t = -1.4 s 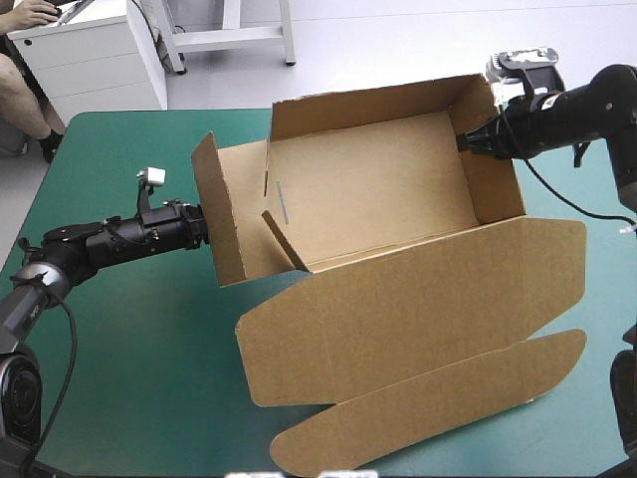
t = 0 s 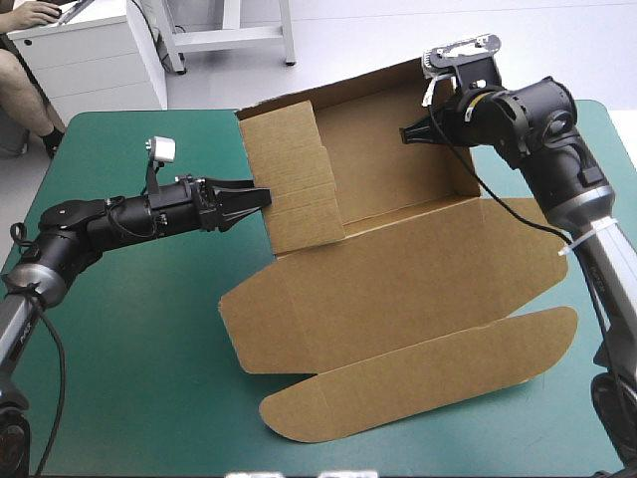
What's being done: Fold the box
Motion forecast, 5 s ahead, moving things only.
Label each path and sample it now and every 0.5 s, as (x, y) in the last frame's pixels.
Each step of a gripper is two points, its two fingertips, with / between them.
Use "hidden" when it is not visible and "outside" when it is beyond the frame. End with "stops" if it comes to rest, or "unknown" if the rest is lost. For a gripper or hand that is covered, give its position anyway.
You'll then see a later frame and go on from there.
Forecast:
brown cardboard box: (390, 257) (381, 249) (372, 242) (372, 250) (377, 313) (367, 326) (363, 331) stops
left gripper: (270, 192)/(271, 200) (273, 184)/(276, 188) (276, 176)/(281, 176) (270, 179)/(276, 179) (272, 212)/(279, 212) (269, 227)/(276, 227) (253, 243)/(284, 247) (239, 216)/(274, 222) (175, 200)/(209, 204) (115, 242)/(154, 247) (109, 347)/(146, 358)
right gripper: (443, 140)/(450, 139) (445, 140)/(452, 139) (447, 141)/(454, 140) (447, 147)/(454, 146) (430, 191)/(437, 190) (422, 211)/(429, 210) (403, 221)/(434, 215) (396, 211)/(430, 205) (409, 196)/(442, 189) (418, 189)/(451, 182) (410, 196)/(445, 189)

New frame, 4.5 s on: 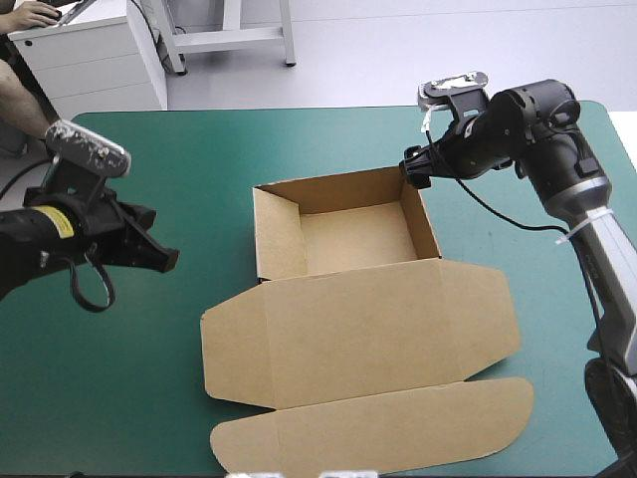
brown cardboard box: (362, 329) (362, 329) (362, 329) (360, 330) (381, 322) (430, 245) (552, 216) (550, 231) (549, 239) stops
left gripper: (115, 230)/(154, 234) (109, 344)/(147, 355) (103, 375)/(140, 386) (99, 378)/(136, 389) (98, 378)/(135, 389) (95, 375)/(132, 386) (94, 371)/(130, 382) (94, 369)/(131, 380) (96, 365)/(133, 376) (102, 351)/(138, 361) (112, 339)/(149, 349)
right gripper: (418, 188)/(452, 181) (413, 193)/(447, 186) (391, 226)/(426, 219) (408, 228)/(418, 225) (412, 213)/(419, 211) (483, 146)/(489, 145) (635, 142)/(635, 144) outside outside (588, 157)/(611, 158) (530, 258)/(566, 254)

